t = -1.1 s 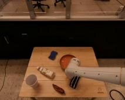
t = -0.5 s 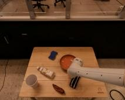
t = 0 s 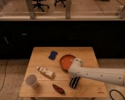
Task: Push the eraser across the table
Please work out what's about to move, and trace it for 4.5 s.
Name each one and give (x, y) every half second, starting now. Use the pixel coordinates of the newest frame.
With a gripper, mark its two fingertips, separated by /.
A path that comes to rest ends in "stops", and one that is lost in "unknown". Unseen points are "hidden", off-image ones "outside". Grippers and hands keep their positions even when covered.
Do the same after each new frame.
black eraser with white stripe: (75, 82) (76, 82) (77, 83) (78, 84) (79, 85) (80, 86) (81, 87) (81, 88) (81, 89) (82, 89)
robot's right gripper: (71, 75)/(70, 75) (73, 76)/(72, 75) (74, 77)/(73, 76) (75, 78)/(74, 77) (76, 78)/(75, 77) (77, 79)/(76, 78) (77, 80)/(77, 79) (78, 81)/(77, 80) stops

